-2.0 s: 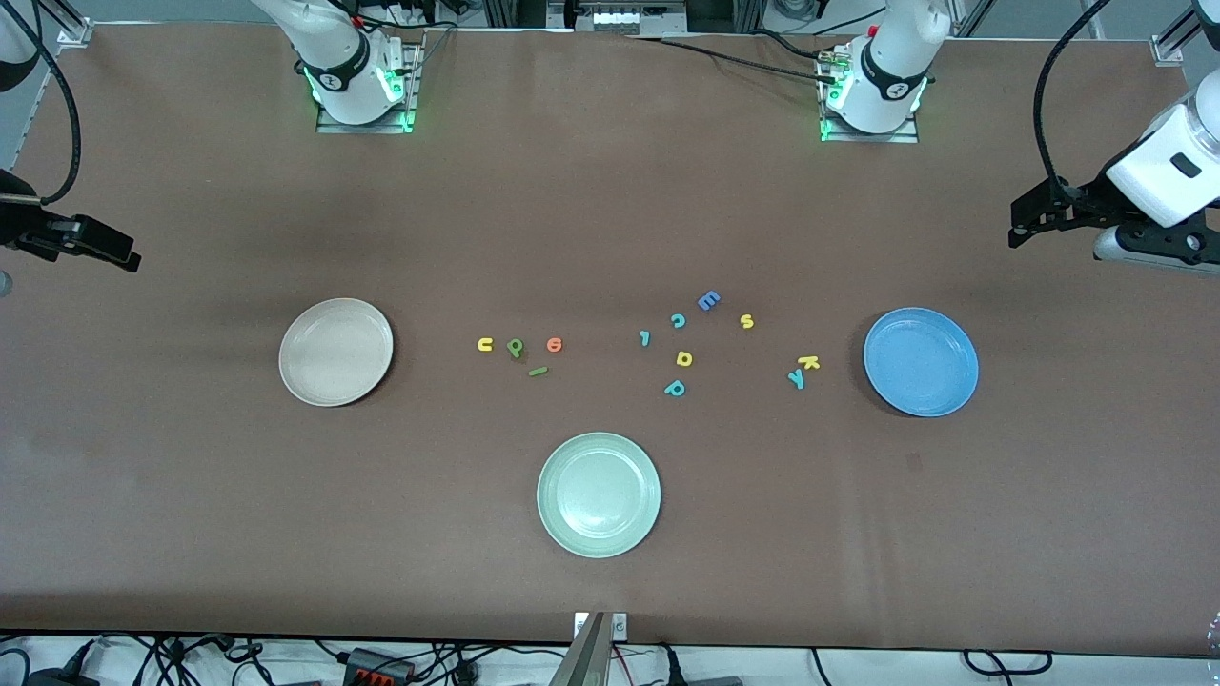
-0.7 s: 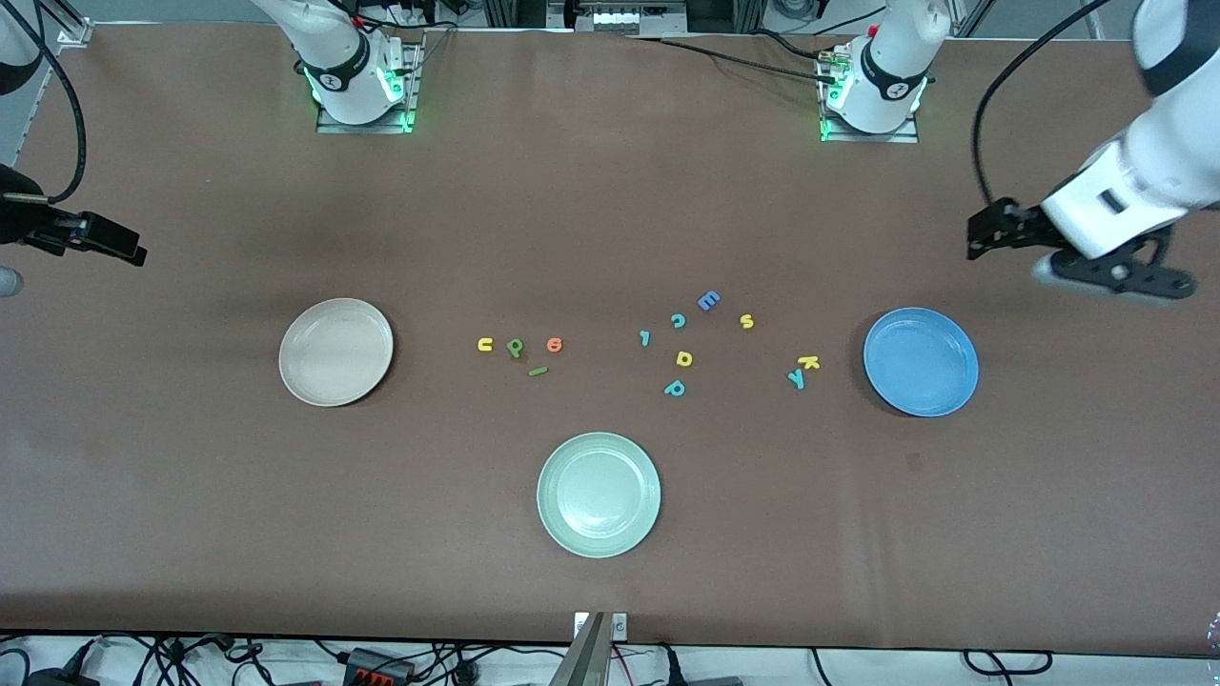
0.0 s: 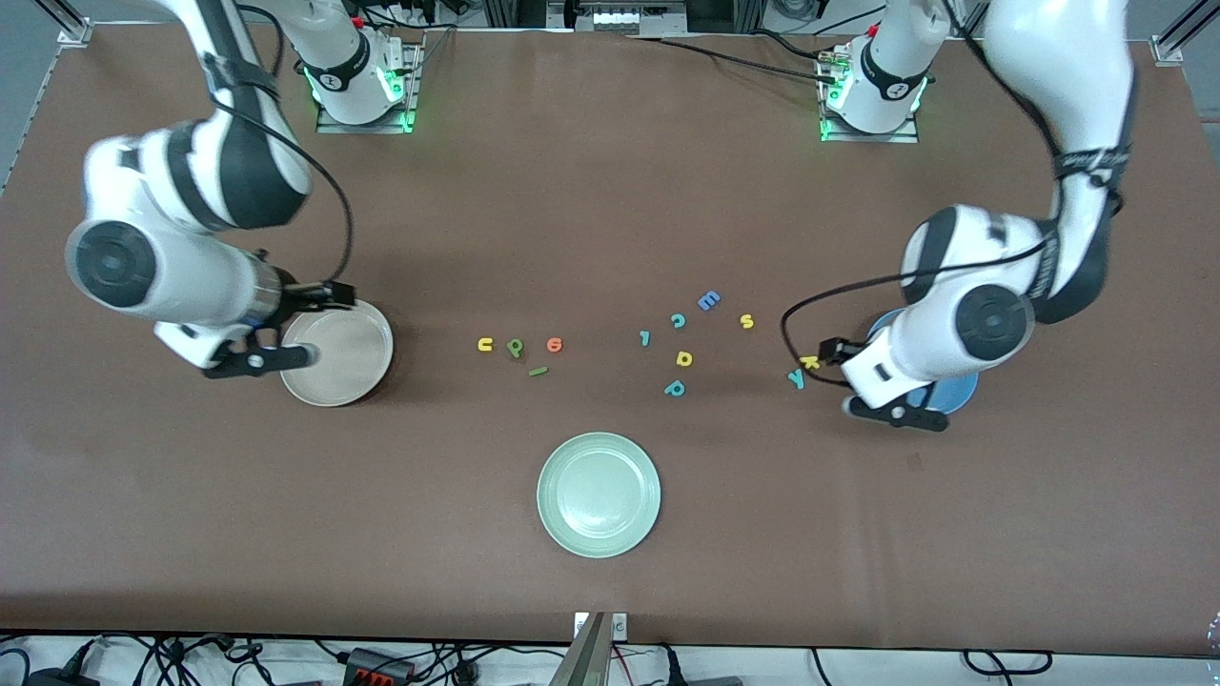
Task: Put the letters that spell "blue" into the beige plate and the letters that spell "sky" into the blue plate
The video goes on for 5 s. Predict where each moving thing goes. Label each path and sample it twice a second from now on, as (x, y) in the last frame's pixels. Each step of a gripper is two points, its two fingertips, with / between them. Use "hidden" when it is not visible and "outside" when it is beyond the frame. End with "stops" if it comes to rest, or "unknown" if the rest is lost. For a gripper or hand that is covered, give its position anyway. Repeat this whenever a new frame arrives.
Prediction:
teal letter y: (797, 379) hidden hidden hidden hidden hidden hidden hidden hidden hidden (904, 377)
robot's left gripper: (830, 359)/(886, 370) (785, 382)/(835, 388) (774, 379)/(812, 385) (782, 376)/(805, 380) (787, 372)/(800, 375) (805, 375)/(819, 377) (891, 368)/(906, 371) (892, 362)/(925, 368) (824, 354)/(872, 376) (814, 346)/(840, 390) (805, 343)/(818, 388)
robot's right gripper: (288, 313)/(348, 305) (386, 342)/(439, 333) (441, 337)/(489, 338) (446, 343)/(489, 345) (454, 344)/(492, 346) (456, 344)/(493, 346) (465, 345)/(492, 346) (470, 350)/(484, 351) (376, 357)/(391, 359) (340, 341)/(353, 344) (331, 344)/(366, 349)

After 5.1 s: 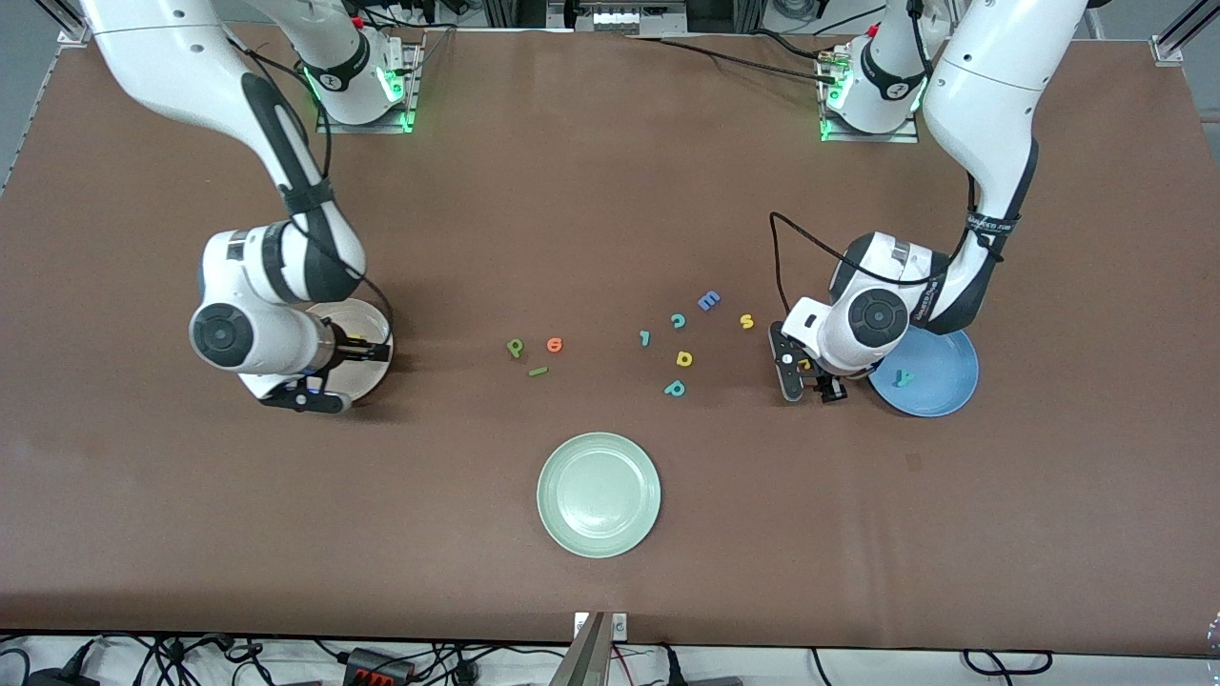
green letter b: (515, 347) (515, 347) hidden hidden hidden hidden hidden hidden hidden hidden (332, 345)
yellow letter k: (808, 362) (812, 370) (820, 373) hidden (884, 364) stops
robot's left gripper: (807, 347)/(818, 387) (810, 364)/(813, 376) (858, 371)/(863, 383) (898, 351)/(905, 366) (860, 322)/(891, 359) (778, 308)/(829, 322) (750, 318)/(800, 320) (748, 319)/(797, 320) (722, 320)/(770, 318) (739, 331)/(763, 329) (731, 327)/(754, 323)
robot's right gripper: (337, 348)/(381, 353) (430, 349)/(480, 339) (484, 354)/(521, 338) (497, 353)/(529, 338) (504, 353)/(530, 340) (509, 353)/(521, 347) (442, 369)/(457, 365) (323, 351)/(338, 348) (315, 345)/(337, 342) (326, 368)/(376, 356) (422, 383)/(460, 344)

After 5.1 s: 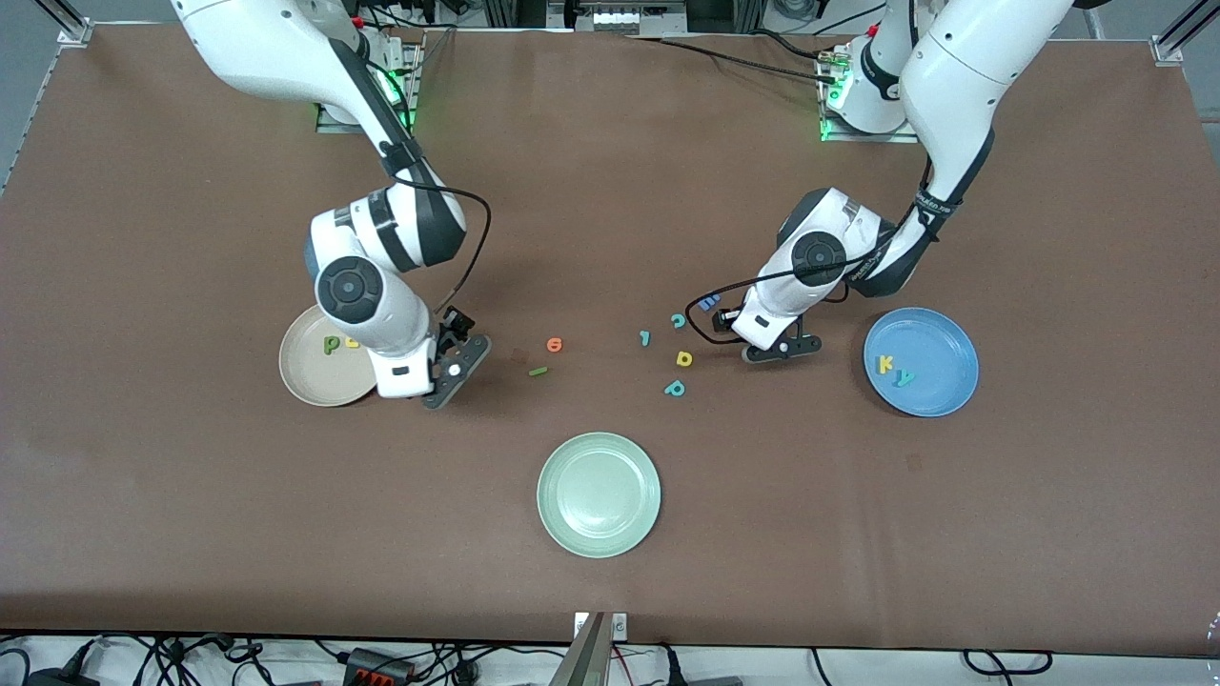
robot's left gripper: (730, 327)/(753, 323) (735, 326)/(749, 324) (749, 324)/(763, 322) (844, 337)/(860, 336) (900, 344)/(930, 345) (905, 357)/(965, 363) (968, 341)/(1044, 343) (976, 275)/(1053, 269) (966, 282)/(1041, 277) (974, 282)/(1049, 275) (987, 283)/(1062, 282)
robot's right gripper: (429, 384)/(463, 343) (486, 373)/(498, 324) (508, 379)/(511, 347) (529, 371)/(531, 347) (536, 376)/(537, 352) (538, 379)/(538, 358) (538, 378)/(538, 360) (537, 376)/(537, 363) (537, 372)/(537, 368) (516, 377)/(517, 372) (403, 376)/(405, 372)

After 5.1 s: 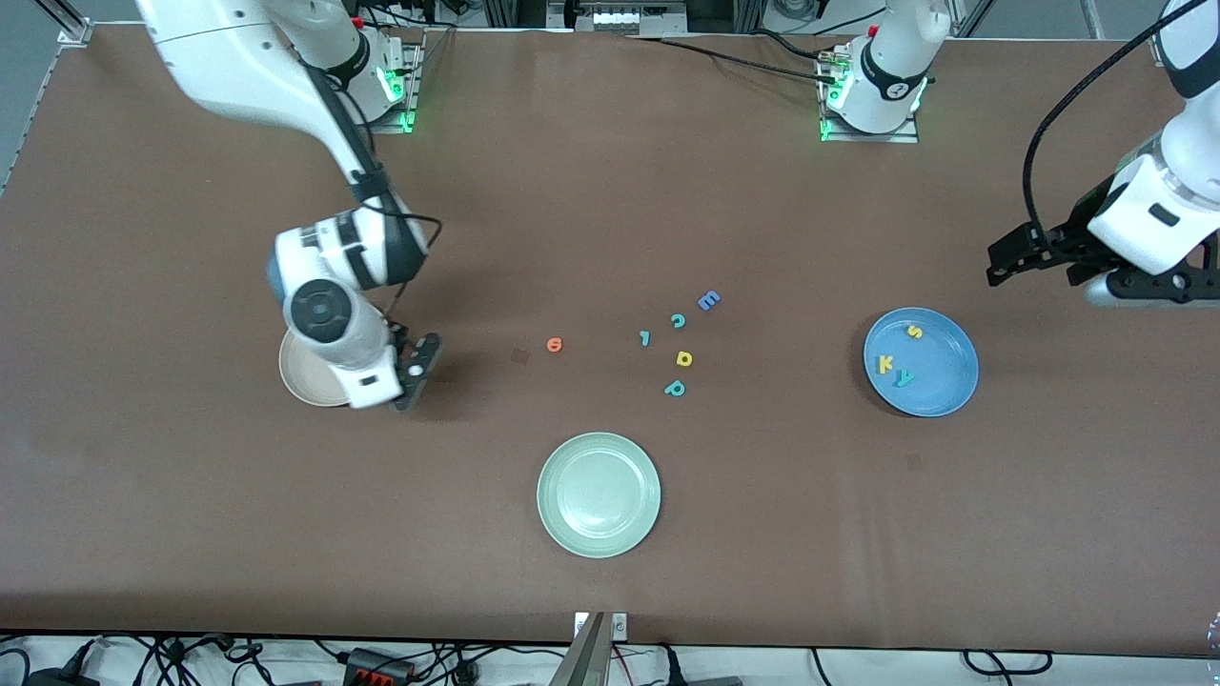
robot's left gripper: (991, 279)/(1065, 279) (972, 240)/(1046, 244) stops
robot's right gripper: (389, 375)/(392, 370) (314, 345)/(317, 341) (326, 343)/(335, 332) (326, 361)/(364, 326) (433, 345)/(480, 320) (509, 350)/(552, 337) (529, 345)/(566, 339) (542, 347)/(572, 342) (545, 347)/(567, 344) (548, 348)/(563, 346) (523, 365)/(538, 364)

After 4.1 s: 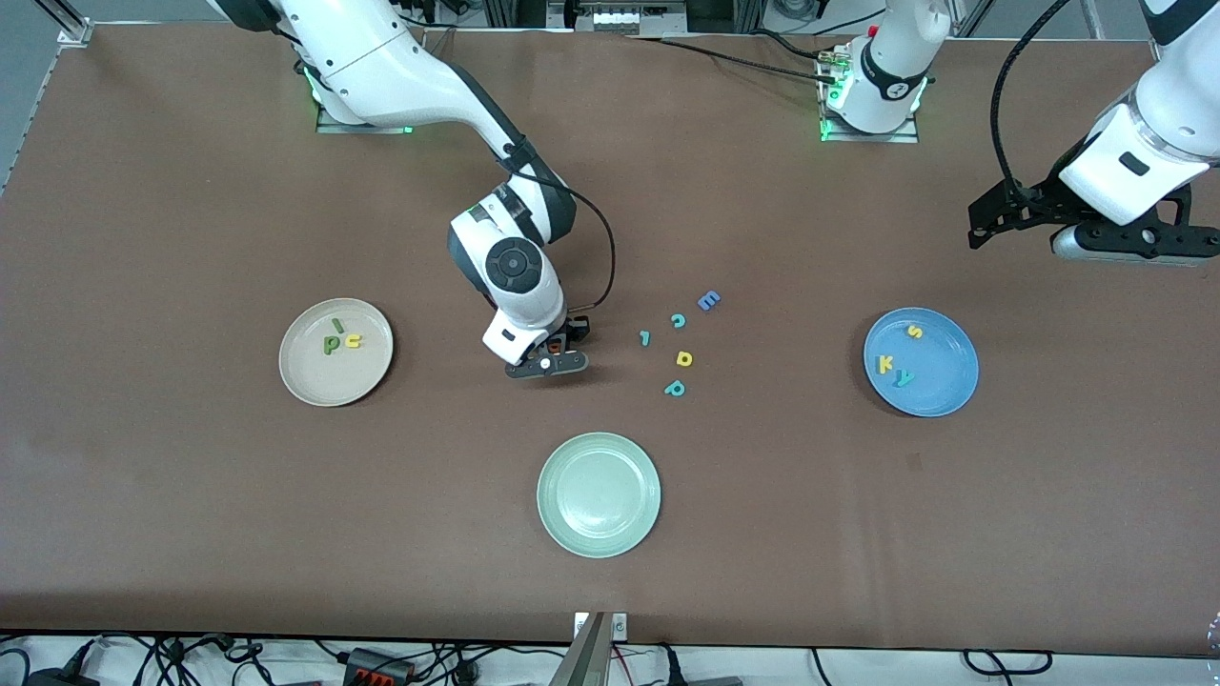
orange letter e: (555, 345) hidden hidden hidden hidden hidden (349, 354) stops
robot's right gripper: (546, 347)/(567, 344) (547, 349)/(561, 347) (505, 365)/(521, 364) (357, 362)/(373, 360) (328, 347)/(343, 345) (321, 361)/(352, 358) (226, 349)/(287, 347) (90, 334)/(162, 339) outside/(70, 300) (41, 260)/(114, 267) (55, 240)/(127, 247)

